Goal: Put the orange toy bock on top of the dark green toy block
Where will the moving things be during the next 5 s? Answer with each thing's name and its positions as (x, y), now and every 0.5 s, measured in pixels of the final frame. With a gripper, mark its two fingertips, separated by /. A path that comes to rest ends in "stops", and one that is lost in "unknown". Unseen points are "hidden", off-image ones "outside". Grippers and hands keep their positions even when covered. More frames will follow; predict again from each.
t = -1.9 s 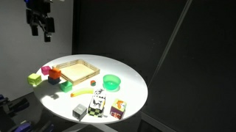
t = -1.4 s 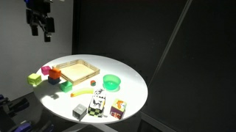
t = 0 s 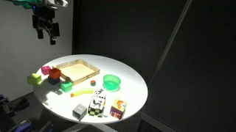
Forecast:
gripper: (52, 45)/(41, 39) (53, 47)/(41, 41) (55, 46)/(43, 41) (55, 46)/(43, 41) (56, 49)/(44, 44) (54, 54)/(43, 49) (54, 59)/(45, 54) (53, 64)/(45, 59) (54, 68)/(45, 63) (56, 68)/(47, 63) (59, 67)/(50, 63)

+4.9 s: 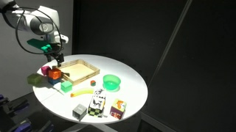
orange toy block: (55, 73) (55, 73) (55, 73) (55, 73) (55, 72) (55, 69) (55, 64) (58, 66) (62, 70) (64, 72) (65, 75)
gripper: (59, 67)/(50, 62) (59, 70)/(50, 66) (59, 73)/(49, 69) (59, 74)/(50, 70) (58, 74)/(53, 72) (57, 69)/(52, 67) (56, 64)/(52, 62) (60, 66)/(56, 63) (64, 70)/(60, 67) (66, 72)/(62, 69) (66, 75)/(62, 72)

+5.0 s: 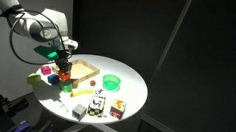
orange toy block: (65, 75) (66, 78) (66, 79) stops
gripper: (66, 75)/(62, 72) (68, 77)/(63, 75) (69, 79)/(65, 77) (68, 79)/(64, 77) (69, 80)/(63, 76) (70, 78)/(61, 73) (66, 71)/(57, 66) (61, 61)/(52, 56) (61, 50)/(51, 45) (54, 43)/(43, 38) (45, 39)/(33, 33)

